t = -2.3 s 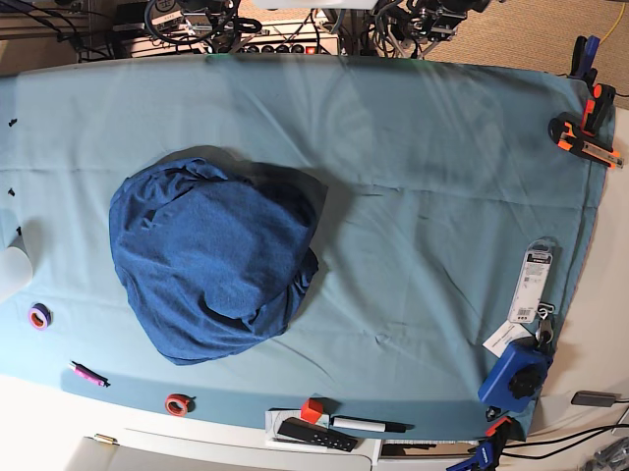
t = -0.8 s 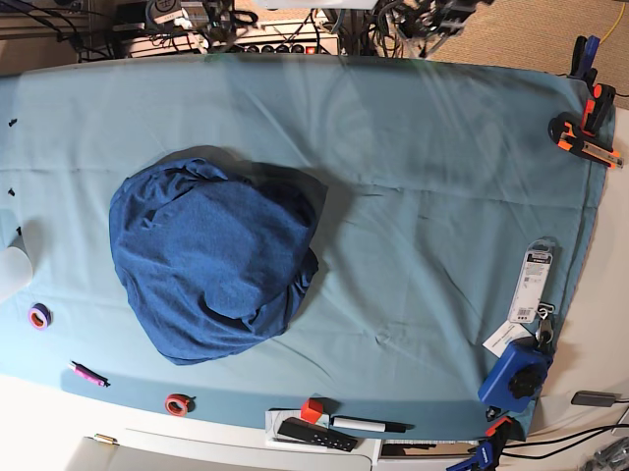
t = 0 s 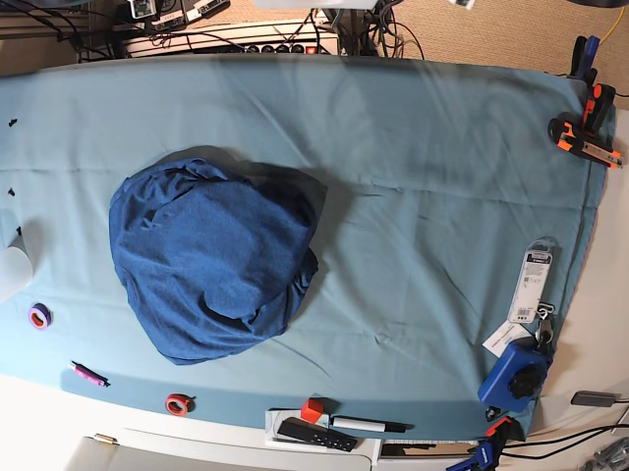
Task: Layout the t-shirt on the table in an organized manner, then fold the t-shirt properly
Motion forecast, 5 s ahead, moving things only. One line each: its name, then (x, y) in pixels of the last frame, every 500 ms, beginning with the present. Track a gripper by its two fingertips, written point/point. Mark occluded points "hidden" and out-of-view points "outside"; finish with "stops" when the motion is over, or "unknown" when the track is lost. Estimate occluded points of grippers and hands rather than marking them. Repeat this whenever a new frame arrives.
blue t-shirt: (210, 256) (210, 256) (210, 256) (210, 256) (210, 256) (210, 256) (210, 256) (210, 256) (210, 256) (210, 255) (201, 243)
robot's left gripper: outside outside (385, 36)/(385, 35) (400, 111)/(399, 110) (413, 159)/(412, 158) (440, 214)/(439, 213) (397, 239)/(387, 230) (395, 241)/(381, 229) stops
robot's right gripper: (157, 8)/(157, 8) (119, 53)/(119, 53) (90, 114)/(90, 114) (75, 155)/(74, 155) (67, 155)/(67, 155) (65, 157)/(64, 157) (98, 187)/(76, 179) (105, 190)/(92, 174) (124, 218)/(115, 201) (125, 216)/(125, 215) (77, 194)/(76, 193)

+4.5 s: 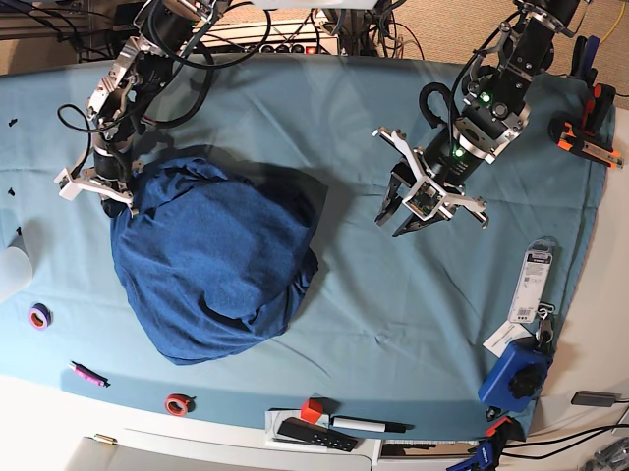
blue t-shirt: (210, 256) (202, 244) (184, 226) (183, 225) (183, 225) (180, 227) (174, 230) (167, 230) (161, 231) stops
robot's left gripper: (397, 238)/(383, 227) (396, 237)/(382, 226) (388, 224)/(374, 212) (328, 176)/(314, 154) (292, 178)/(279, 159) (261, 199)/(260, 197) (222, 292)/(221, 290) (133, 297)/(132, 295) (223, 292)/(208, 270) (261, 209)/(249, 189) (226, 198)/(217, 174)
robot's right gripper: (126, 217)/(126, 216) (79, 197)/(78, 196) (36, 153)/(34, 152) stops

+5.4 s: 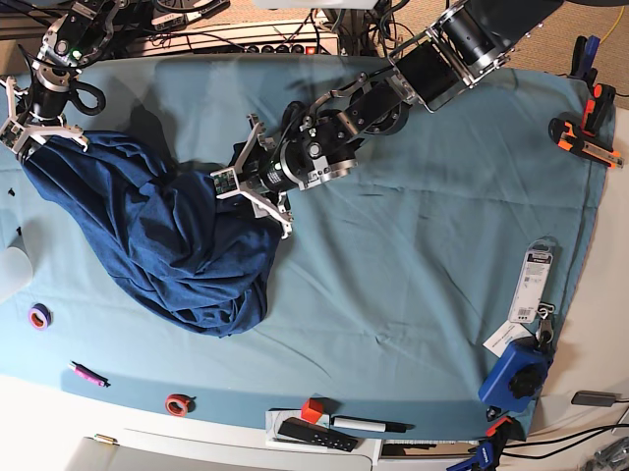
blue t-shirt: (161, 231) (161, 231) (162, 235) (173, 242) (199, 241) (202, 241) (204, 242) (206, 242) (207, 241) (213, 241) (228, 246)
robot's left gripper: (234, 210)/(227, 186) (235, 205)/(227, 182) (244, 218)/(244, 216) (314, 302)/(313, 301) (399, 337)/(397, 336) (340, 304)/(326, 282) (318, 295)/(307, 273) (307, 273)/(305, 267) (356, 293)/(354, 289) (355, 280)/(354, 279) (385, 329)/(384, 328)
robot's right gripper: (31, 154)/(30, 153) (32, 154)/(30, 153) (30, 156)/(29, 155) (35, 188)/(34, 187) (56, 218)/(55, 217) (74, 218)/(73, 217) (74, 214)/(73, 213) (74, 214)/(73, 213) (74, 214)/(72, 214) (74, 214)/(72, 214) (87, 200)/(85, 199)

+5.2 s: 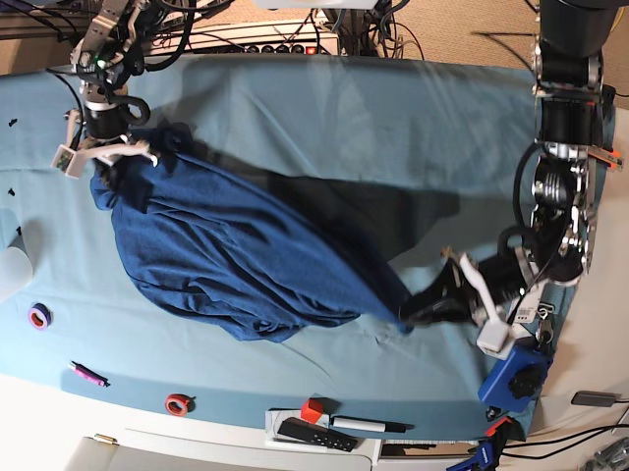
blue t-shirt: (234, 248) (251, 259) (316, 281) (304, 282) (291, 342) (292, 335) (304, 325) (291, 299) (280, 270) (281, 255) (284, 255)
robot's left gripper: (409, 332)/(408, 331) (421, 314)/(420, 313) (459, 404)/(457, 403) (399, 429)/(397, 428) outside outside (380, 438)/(379, 437) (454, 407)/(453, 406) (519, 339)/(517, 338) (517, 308)/(515, 307) (412, 356)/(410, 355)
robot's right gripper: (120, 186)/(118, 185) (172, 207)/(171, 207) (85, 271)/(83, 271) (93, 301)/(92, 300) (97, 396)/(96, 395) (111, 398)/(110, 397) (144, 329)/(143, 329) (128, 298)/(126, 298) (122, 221)/(120, 221) (63, 204)/(62, 204) (59, 233)/(57, 232)

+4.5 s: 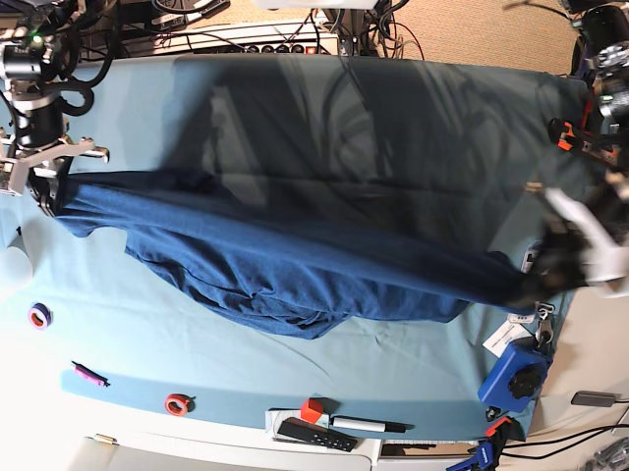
blue t-shirt: (281, 255) (284, 255) (279, 259) (274, 263) (271, 265) (271, 265) (271, 265) (271, 265) (269, 266) (274, 277) (281, 312)
robot's left gripper: (528, 310)/(527, 309) (414, 353)/(413, 352) (393, 406)/(391, 405) (413, 398)/(393, 384) (447, 301)/(435, 282) (432, 296)/(422, 275) (419, 296)/(408, 274) (418, 279)/(408, 257) (413, 283)/(412, 281) (430, 374)/(429, 373) (417, 450)/(416, 449)
robot's right gripper: (63, 205)/(61, 204) (59, 233)/(58, 232) (59, 270)/(58, 269) (82, 284)/(81, 284) (83, 283)/(82, 282) (85, 278)/(83, 277) (85, 278)/(83, 277) (86, 276)/(84, 276) (86, 276)/(84, 275) (86, 278)/(84, 277) (62, 339)/(61, 338)

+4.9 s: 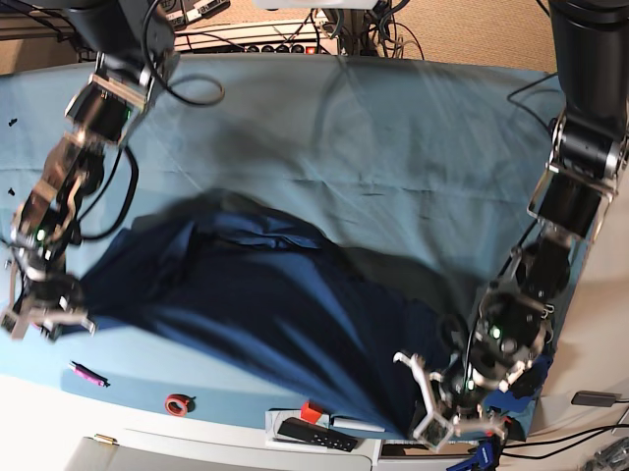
blue t-shirt: (281, 305) (280, 359) (308, 389) (298, 394) (296, 371) (285, 352) (272, 339) (268, 335) stops
robot's left gripper: (419, 438)/(417, 437) outside outside outside (508, 455)/(507, 454) (455, 425)/(454, 425) (462, 439)/(442, 426) (306, 329)/(291, 311) (253, 301)/(239, 275) (268, 292)/(254, 268) (249, 285)/(243, 275)
robot's right gripper: (65, 326)/(64, 325) (78, 411)/(76, 410) outside outside (51, 432)/(50, 431) (53, 405)/(51, 404) (55, 401)/(53, 400) stops

